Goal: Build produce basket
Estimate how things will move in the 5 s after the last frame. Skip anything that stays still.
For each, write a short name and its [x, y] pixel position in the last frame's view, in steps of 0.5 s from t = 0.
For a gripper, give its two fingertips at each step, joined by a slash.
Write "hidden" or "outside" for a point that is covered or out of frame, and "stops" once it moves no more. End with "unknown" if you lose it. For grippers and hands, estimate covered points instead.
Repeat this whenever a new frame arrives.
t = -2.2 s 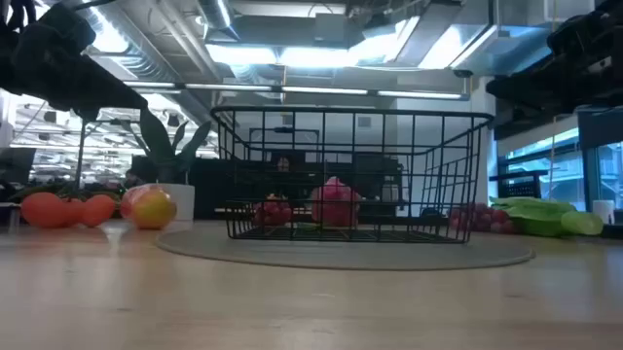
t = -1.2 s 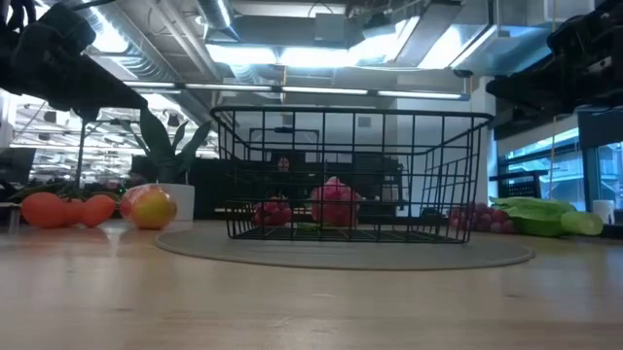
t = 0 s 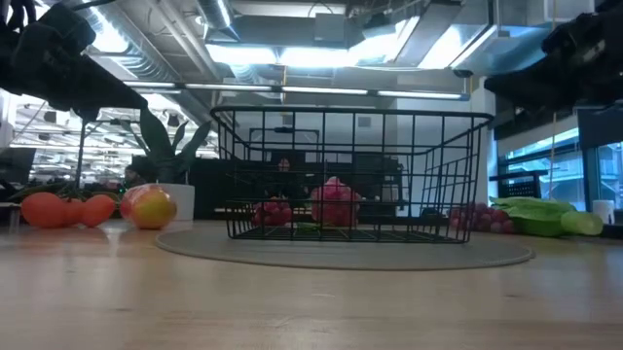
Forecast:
robot's left gripper: [147, 100]/[147, 100] [147, 100]/[147, 100] [147, 100]/[147, 100] [148, 101]/[148, 101] [152, 35]/[152, 35] [168, 0]/[168, 0] [153, 36]/[153, 36] [106, 78]/[106, 78] stops
robot's right gripper: [488, 84]/[487, 84] [481, 64]/[481, 64] [459, 55]/[459, 55] [432, 44]/[432, 44] [416, 44]/[416, 44] [413, 43]/[413, 43] [414, 43]/[414, 43] [416, 32]/[416, 32] [473, 25]/[473, 25] [489, 15]/[489, 15] [470, 30]/[470, 35]

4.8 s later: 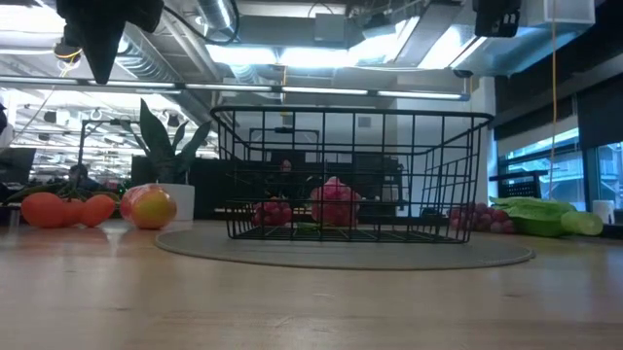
robot's left gripper: [106, 83]/[106, 83] [107, 83]/[107, 83] [112, 85]/[112, 85] [112, 85]/[112, 85] [127, 85]/[127, 85] stops
robot's right gripper: [480, 29]/[480, 30] [441, 40]/[445, 52] [381, 81]/[391, 91] [352, 147]/[362, 154] [347, 179]/[356, 186] [352, 187]/[362, 193] [352, 195]/[362, 201] [345, 203]/[356, 209] [350, 206]/[352, 207] [348, 207]/[348, 207] [341, 181]/[341, 181]

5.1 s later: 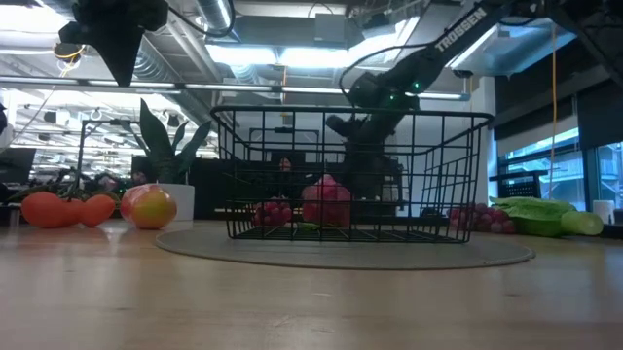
pink dragon fruit: [326, 202] [326, 202] [326, 202] [326, 202] [326, 202] [326, 202] [326, 202] [327, 198] [326, 179] [327, 134] [353, 76]
robot's left gripper: [129, 85]/[129, 85] [129, 85]/[129, 85] [129, 85]/[129, 85] [131, 86]/[131, 86] [131, 86]/[131, 86] [131, 86]/[131, 86] [131, 86]/[131, 86] [131, 86]/[131, 86] [131, 86]/[131, 86] [134, 86]/[134, 86] [163, 77]/[163, 77]
robot's right gripper: [340, 177]/[340, 177] [334, 173]/[338, 176] [343, 180]/[353, 185] [341, 185]/[351, 191] [339, 197]/[349, 202] [331, 196]/[341, 202] [330, 196]/[339, 202] [332, 205]/[334, 206] [317, 181]/[317, 182] [309, 125]/[309, 125] [329, 71]/[329, 71]

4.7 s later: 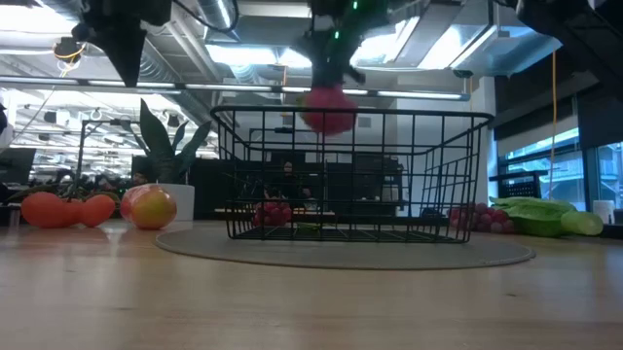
pink dragon fruit: [328, 109] [369, 54] [398, 47] [411, 59] [396, 108] [374, 130] [338, 127] [297, 137] [287, 151] [290, 165] [290, 172]
robot's left gripper: [137, 86]/[137, 86] [180, 69]/[180, 69] [199, 57]/[199, 57] [217, 39]/[217, 39] [227, 30]/[227, 30] [226, 30]/[226, 30] [225, 32]/[225, 32] [225, 32]/[225, 32] [221, 36]/[221, 36] stops
robot's right gripper: [313, 99]/[313, 99] [348, 45]/[348, 45] outside [413, 50]/[413, 50] [374, 88]/[374, 88] [372, 127]/[372, 127] [324, 98]/[324, 98] [265, 102]/[265, 102] [268, 117]/[268, 117] [274, 125]/[274, 125] [270, 138]/[270, 138]

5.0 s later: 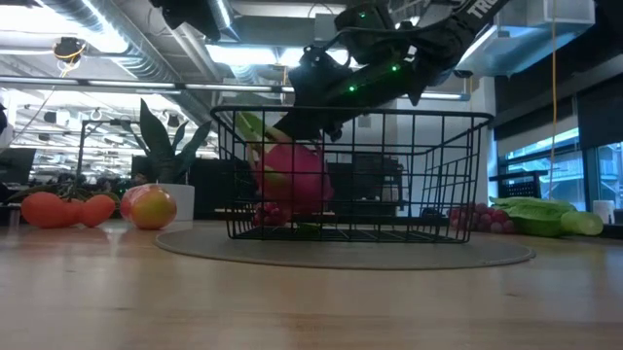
pink dragon fruit: [290, 172] [286, 179] [282, 185] stops
robot's left gripper: [221, 36]/[221, 36] [221, 36]/[221, 36] [221, 36]/[221, 36] [221, 36]/[221, 36] [220, 38]/[220, 38] [183, 62]/[183, 62] [144, 74]/[144, 74] [97, 50]/[97, 50] outside outside outside
robot's right gripper: [270, 138]/[270, 138] [270, 139]/[271, 139] [269, 139]/[273, 141] [268, 124]/[272, 124] [285, 75]/[288, 77] [338, 36]/[340, 38] [373, 35]/[374, 40] [421, 40]/[420, 47] [469, 0]/[464, 14] outside outside

